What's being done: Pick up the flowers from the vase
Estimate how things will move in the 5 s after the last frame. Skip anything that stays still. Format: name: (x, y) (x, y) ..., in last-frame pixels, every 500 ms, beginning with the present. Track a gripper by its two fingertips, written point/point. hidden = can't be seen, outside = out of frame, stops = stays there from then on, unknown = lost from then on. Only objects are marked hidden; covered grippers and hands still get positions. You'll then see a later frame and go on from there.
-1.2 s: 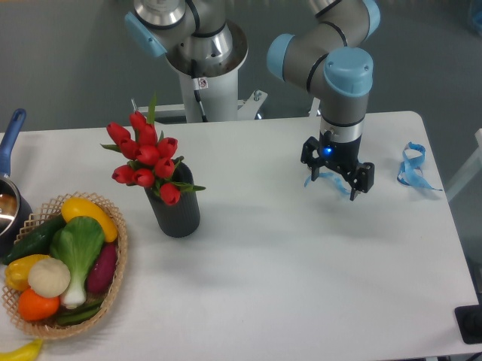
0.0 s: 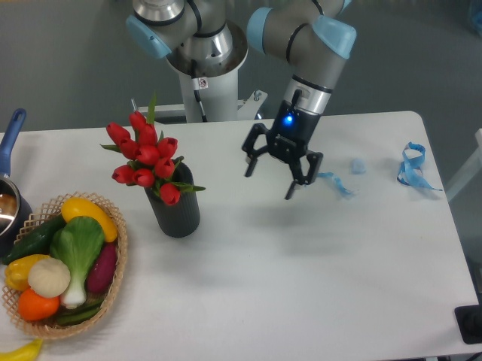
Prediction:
red tulip bouquet: (151, 159) (151, 159) (151, 159) (151, 159) (151, 159) (150, 159) (150, 156) (158, 143) (170, 126) (187, 104) (212, 87)
gripper: (285, 196)/(248, 176) (246, 185)/(209, 161) (213, 174)/(179, 148) (193, 178)/(162, 149) (181, 189)/(153, 158) (161, 188)/(148, 172) (154, 178)/(152, 175) (158, 168)/(155, 164) (165, 153)/(160, 149) (176, 136)/(171, 131) (194, 120)/(187, 114)

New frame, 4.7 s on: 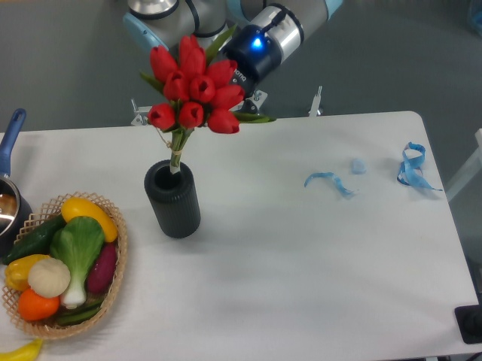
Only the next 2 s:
red tulip bouquet: (196, 92) (225, 82) (280, 129) (303, 182) (304, 231)
gripper: (183, 129)/(176, 122) (215, 123)/(207, 117) (281, 166)/(274, 163) (311, 194)/(306, 193) (308, 224)/(302, 223)

